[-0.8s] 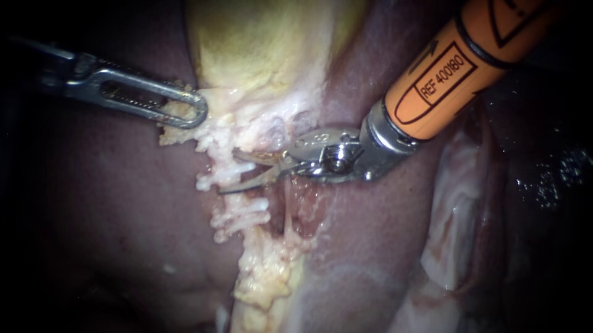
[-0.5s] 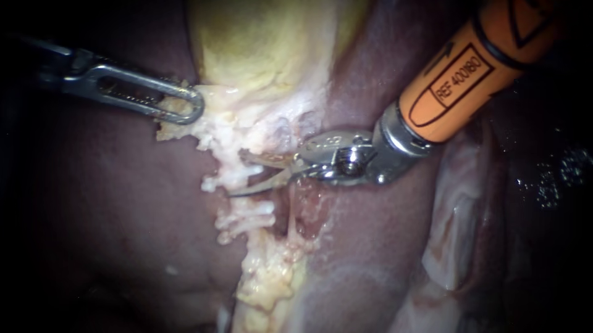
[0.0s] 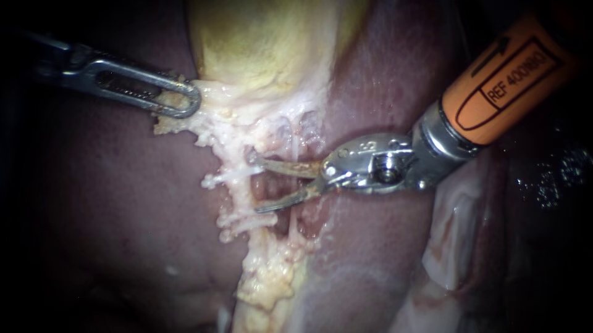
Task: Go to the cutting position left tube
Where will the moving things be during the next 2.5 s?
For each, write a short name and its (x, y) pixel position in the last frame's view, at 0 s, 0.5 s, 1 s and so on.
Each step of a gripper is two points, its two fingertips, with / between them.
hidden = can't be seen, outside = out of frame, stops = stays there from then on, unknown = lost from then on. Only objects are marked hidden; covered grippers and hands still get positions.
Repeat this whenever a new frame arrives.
left gripper: (199, 101)/(196, 107) (193, 94)/(190, 101) (191, 92)/(187, 99) (191, 94)/(188, 100) stops
right gripper: (250, 158)/(256, 212) (250, 171)/(252, 220) (242, 176)/(237, 222) (232, 179)/(226, 224) (205, 189)/(215, 238) (183, 189)/(192, 233)

